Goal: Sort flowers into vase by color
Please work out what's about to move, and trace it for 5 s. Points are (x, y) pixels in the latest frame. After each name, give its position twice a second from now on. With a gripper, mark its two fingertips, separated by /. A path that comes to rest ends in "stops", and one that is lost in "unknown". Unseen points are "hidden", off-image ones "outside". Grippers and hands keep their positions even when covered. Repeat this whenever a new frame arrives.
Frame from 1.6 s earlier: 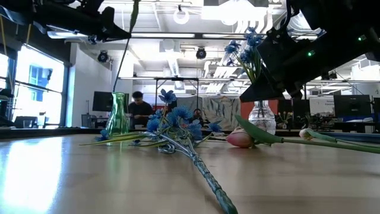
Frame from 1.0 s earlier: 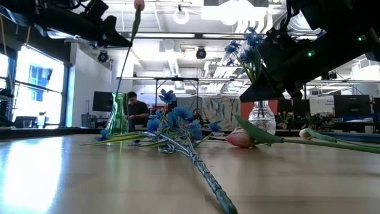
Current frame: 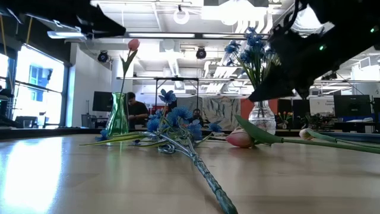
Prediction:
pink tulip: (291, 140) (290, 143) (290, 145) (281, 146) (249, 51) (226, 2) (218, 2) (214, 5) (195, 6) (152, 13) (112, 29)
robot's left gripper: (126, 33)/(126, 31) (122, 32)/(120, 30) (119, 50)/(116, 50) (119, 57)/(116, 58) (123, 47)/(118, 46) (169, 8)/(166, 5) outside outside (212, 4)/(212, 4) (148, 14)/(148, 14) (116, 25)/(116, 25)
robot's right gripper: (250, 99)/(250, 99) (274, 119)/(275, 123) (271, 151)/(274, 150) (273, 159)/(273, 159) (211, 3)/(211, 3) outside outside outside outside outside (202, 6)/(205, 16)

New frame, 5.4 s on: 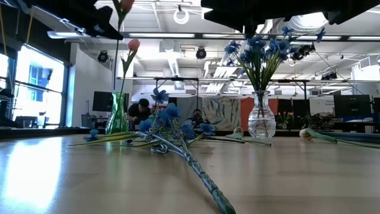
pink tulip: (118, 43) (126, 56) (124, 78) (129, 84) stops
pale pink tulip: (337, 140) (337, 140) (337, 140) (337, 140) (337, 140) (337, 140) (337, 140) (337, 140) (339, 138) (341, 134) (240, 37)
robot's left gripper: (123, 39)/(123, 39) (129, 52)/(129, 52) (117, 55)/(121, 54) (120, 29)/(120, 23) (114, 38)/(110, 28) (115, 42)/(111, 33) (115, 55)/(111, 48) (115, 59)/(111, 52) (115, 59)/(111, 52) (115, 59)/(112, 52) (125, 43)/(121, 35)
robot's right gripper: (201, 5)/(204, 16) (201, 6)/(204, 17) (202, 11)/(205, 20) (249, 42)/(250, 53) (256, 83)/(260, 88) (301, 123)/(308, 122) (332, 136)/(345, 125) (337, 147)/(346, 141) (344, 148)/(344, 147) (366, 139)/(366, 139) (234, 19)/(233, 19)

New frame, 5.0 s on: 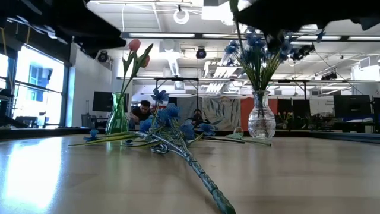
pale pink tulip: (240, 37) (219, 39) (198, 42) (195, 34) (152, 24) (113, 21) (117, 30) (123, 50) (125, 65) (126, 77) (126, 77)
robot's left gripper: (125, 43)/(121, 35) (160, 10)/(156, 2) (196, 10)/outside (207, 7)/(207, 3) (160, 2)/(160, 2) (117, 3)/(117, 3) (122, 16)/(122, 16) (129, 38)/(130, 38) (119, 43)/(123, 42) (114, 28)/(115, 23) (107, 48)/(107, 42)
robot's right gripper: (234, 19)/(233, 19) (198, 14)/(198, 14) (195, 15)/(195, 15) (195, 19)/(195, 19) (204, 24)/(206, 33) (205, 34)/(208, 42) (205, 34)/(208, 42) (205, 35)/(208, 43) (206, 36)/(208, 44) (213, 76)/(218, 82) (194, 115)/(206, 115)

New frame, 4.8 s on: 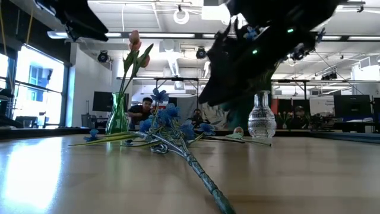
blue flower bunch with slim stem: (185, 132) (185, 132) (185, 132) (230, 133) (258, 136) (268, 138) (268, 138) (263, 131) (237, 84) (215, 12) hidden
blue flower bunch with wrapped stem: (167, 143) (167, 143) (167, 143) (167, 143) (148, 143) (143, 143) (143, 143) (140, 143) (128, 143) (134, 146) (136, 146)
robot's left gripper: (108, 40)/(108, 34) (108, 50)/(107, 43) (109, 48)/(108, 41) (109, 48)/(108, 41) (110, 54)/(109, 48) (111, 61)/(110, 56) (111, 61)/(111, 56) (112, 61)/(111, 56) (119, 52)/(118, 47) (154, 36)/(150, 31) (196, 6)/(194, 0)
robot's right gripper: (199, 102)/(209, 104) (196, 129)/(206, 128) (206, 141)/(210, 141) (254, 140)/(254, 140) (306, 152)/(306, 152) (313, 122)/(310, 122) (300, 139)/(303, 141) (296, 150)/(296, 150) (244, 98)/(245, 98) outside outside

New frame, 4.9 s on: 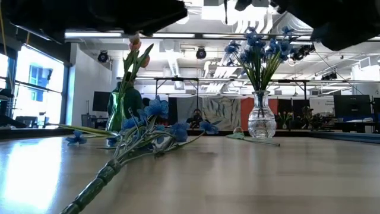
blue flower bunch with slim stem: hidden hidden hidden (191, 1) (190, 3) (232, 12) (274, 21) (267, 41) (262, 57) (260, 67) (261, 70)
robot's left gripper: (188, 13)/(186, 8) outside (214, 10)/(214, 10) (195, 30)/(195, 30) (193, 39)/(193, 39) (173, 76)/(174, 77) stops
robot's right gripper: outside outside outside outside/(202, 9) outside (247, 47)/(247, 47) (268, 33)/(268, 33) (259, 54)/(259, 54) (257, 71)/(258, 71) (258, 67)/(267, 69) (261, 32)/(267, 38)

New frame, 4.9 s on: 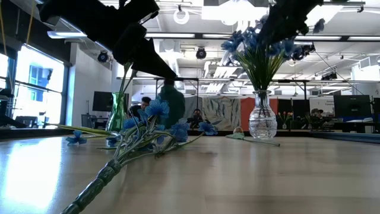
pale pink tulip: (246, 138) (246, 138) (246, 138) (246, 138) (243, 136) (228, 126) (213, 117) (170, 20) hidden hidden (164, 0)
robot's left gripper: (173, 75)/(174, 76) (173, 76)/(174, 76) (173, 76)/(174, 77) (172, 76)/(173, 77) (172, 77)/(173, 78) (154, 80)/(155, 81) (127, 68)/(127, 69) (130, 35)/(125, 33) outside outside outside
robot's right gripper: (259, 39)/(267, 45) (269, 3)/(269, 11) (264, 33)/(265, 38) (265, 124)/(274, 118) (249, 135)/(257, 134) (257, 150)/(258, 150) (220, 120)/(220, 120) (198, 39)/(198, 39) outside outside (189, 21)/(189, 21)

